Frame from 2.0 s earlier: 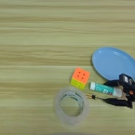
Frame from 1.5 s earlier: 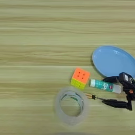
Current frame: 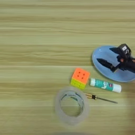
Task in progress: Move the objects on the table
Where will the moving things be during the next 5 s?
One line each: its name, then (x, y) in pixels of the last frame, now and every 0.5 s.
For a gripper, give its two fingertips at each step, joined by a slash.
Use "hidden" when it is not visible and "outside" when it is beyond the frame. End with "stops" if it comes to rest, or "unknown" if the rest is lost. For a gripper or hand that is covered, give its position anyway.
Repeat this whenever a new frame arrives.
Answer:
blue plate: (116, 64) (115, 64) (115, 63) (109, 62) (105, 63) (92, 63) (86, 65) (80, 67) (77, 68) stops
orange and yellow puzzle cube: (80, 78) (80, 78) (80, 78) (80, 78) (80, 78) (76, 81) (71, 84) (66, 87) (63, 89) stops
clear tape roll: (72, 106) (72, 106) (72, 106) (72, 106) (72, 106) (72, 106) (70, 110) (68, 115) (67, 118) stops
green and white glue stick: (105, 85) (105, 85) (105, 85) (105, 85) (105, 87) (106, 94) stops
black robot gripper: (109, 49)/(96, 59) (108, 51)/(96, 62) (107, 53)/(95, 64) (100, 54)/(89, 67) (96, 55)/(85, 68) (84, 56)/(74, 69) (78, 58)/(68, 70) (72, 59)/(62, 72) (69, 55)/(59, 68) (72, 44)/(61, 57) (75, 42)/(65, 57)

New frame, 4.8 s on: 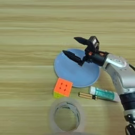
clear tape roll: (67, 118) (67, 118) (67, 118) (67, 118) (67, 118) (67, 118) (67, 118) (68, 118) (71, 118) (74, 108) (79, 96)
black robot gripper: (74, 38)/(62, 51) (76, 48)/(69, 66) (79, 59)/(75, 82) (80, 71)/(80, 97) (77, 83)/(78, 107) (76, 89)/(75, 112) (73, 91)/(71, 114) (71, 94)/(68, 113) (70, 98)/(68, 110) (73, 89)/(71, 98) (77, 77)/(75, 85)

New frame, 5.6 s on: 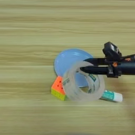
clear tape roll: (84, 81) (95, 69) (107, 57) (118, 45) (118, 51) (117, 56) (117, 60) stops
black robot gripper: (81, 62)/(80, 69) (97, 53)/(93, 58) (112, 43)/(107, 47) (128, 34)/(120, 37) (127, 40)/(120, 43) (125, 45)/(119, 48) (125, 50)/(118, 53) (126, 38)/(114, 43) (123, 25)/(111, 35) (116, 35)/(109, 52) (110, 53)/(109, 76)

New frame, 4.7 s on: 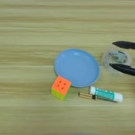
green and white glue stick: (106, 94) (106, 94) (106, 94) (106, 94) (106, 94) (106, 94) (106, 94) (107, 89) (108, 85) (101, 68) (86, 58)
yellow and black screwdriver: (98, 98) (98, 98) (98, 98) (98, 98) (98, 98) (98, 98) (98, 98) (99, 93) (100, 89) (92, 70) (77, 59)
black robot gripper: (112, 43)/(109, 64) (108, 59)/(108, 83) (107, 71)/(108, 95) (108, 79)/(110, 103) (108, 87)/(110, 105) (109, 92)/(109, 103) (109, 92)/(109, 101) (110, 88)/(109, 97) (111, 83)/(110, 93) (105, 67)/(102, 76) (91, 58)/(87, 66)

